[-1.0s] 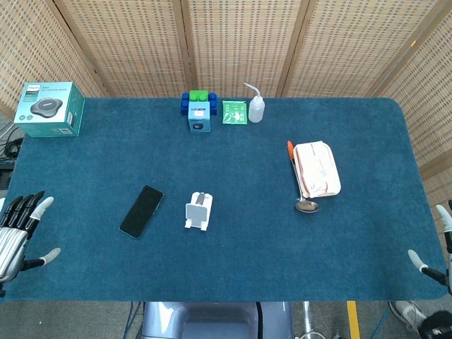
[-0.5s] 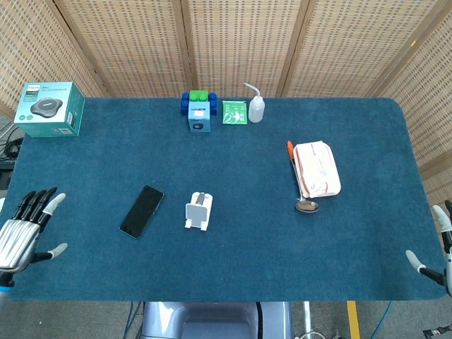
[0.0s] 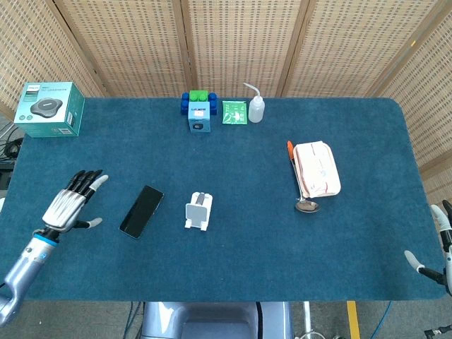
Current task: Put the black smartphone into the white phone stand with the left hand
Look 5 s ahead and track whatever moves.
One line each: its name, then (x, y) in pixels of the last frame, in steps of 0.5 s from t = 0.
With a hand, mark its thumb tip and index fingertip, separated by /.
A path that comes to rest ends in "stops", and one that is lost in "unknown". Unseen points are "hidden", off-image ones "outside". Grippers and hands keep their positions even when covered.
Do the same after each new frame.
black smartphone: (142, 212) (142, 212) (142, 212) (153, 215) (157, 216) (157, 217) (157, 217) (157, 217) (156, 217) (154, 219) (150, 220)
left robot hand: (101, 220)/(107, 177) (116, 217)/(122, 175) (121, 220)/(129, 178) (138, 231)/(152, 192) (149, 244)/(169, 205) (136, 228)/(166, 203) (132, 215)/(165, 204) (138, 216)/(174, 207) (142, 218)/(179, 209) (143, 218)/(178, 211) (140, 218)/(173, 211)
right robot hand: (406, 252)/(432, 206) (407, 252)/(433, 206) (409, 251)/(436, 206) (410, 251)/(439, 206) (413, 251)/(442, 205) (417, 246)/(446, 201) (421, 241)/(450, 197) (426, 238)/(451, 195) stops

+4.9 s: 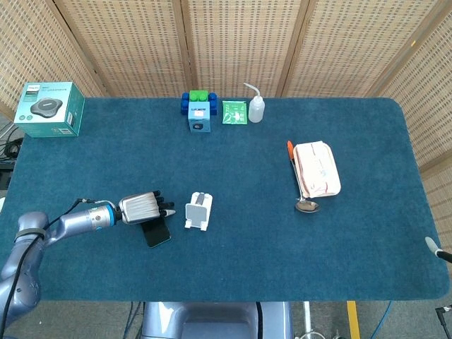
black smartphone: (151, 220) (146, 216) (150, 189) (168, 191) (186, 200) (195, 205) (197, 207) stops
left robot hand: (141, 219)/(175, 212) (136, 215)/(163, 206) (138, 191)/(166, 187) (155, 188)/(183, 193) (172, 191)/(201, 205) (182, 197)/(210, 211) (184, 198)/(212, 212) (184, 199)/(212, 213) (184, 201)/(226, 222) (180, 201)/(230, 222) (119, 208)/(130, 178)
right robot hand: (427, 238)/(451, 195) (425, 239)/(451, 196) (424, 240)/(451, 197) (425, 241)/(451, 198) (428, 242)/(451, 199) (432, 243)/(451, 200) (437, 244)/(451, 201) (438, 244)/(451, 201) (439, 244)/(451, 201) (439, 245)/(451, 202) (432, 246)/(451, 202)

